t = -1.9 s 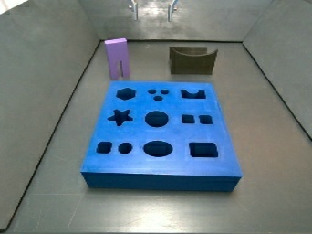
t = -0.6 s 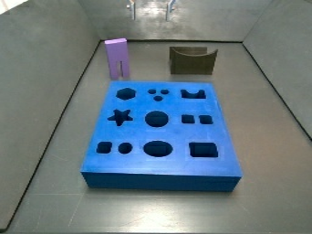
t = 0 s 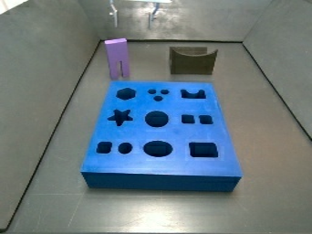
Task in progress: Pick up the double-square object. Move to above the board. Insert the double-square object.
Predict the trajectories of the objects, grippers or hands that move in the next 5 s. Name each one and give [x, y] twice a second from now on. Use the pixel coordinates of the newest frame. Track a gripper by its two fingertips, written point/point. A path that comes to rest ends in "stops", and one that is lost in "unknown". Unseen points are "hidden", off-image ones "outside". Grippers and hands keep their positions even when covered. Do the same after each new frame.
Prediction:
gripper: [148, 29]/[120, 28] [138, 35]/[110, 35] [129, 41]/[100, 43] [125, 45]/[95, 48] [124, 48]/[94, 53] [124, 49]/[94, 55] [127, 48]/[97, 54] [133, 48]/[103, 54] [124, 51]/[110, 53] [123, 51]/[110, 54] [121, 52]/[107, 54]

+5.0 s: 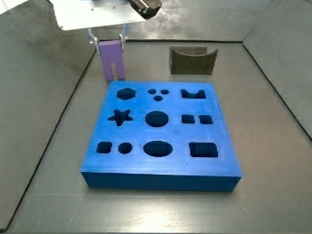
purple double-square peg: [113, 60] [117, 48] [120, 29] hidden hidden hidden hidden hidden hidden [168, 2] [188, 10]
gripper: [121, 52]/[107, 54] [125, 40]/[110, 42] [129, 20]/[113, 22] outside outside outside outside outside outside outside outside

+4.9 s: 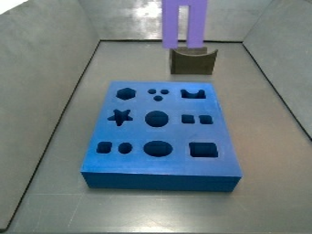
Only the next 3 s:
purple double-square peg: [185, 6] [196, 25] [204, 53] [207, 57] [209, 62] [206, 74] [203, 85]
gripper: outside [213, 7]/[184, 10] [217, 40]/[191, 43] [222, 45]/[197, 48] [222, 48]/[197, 51] [222, 64]/[198, 67] [215, 80]/[193, 82]

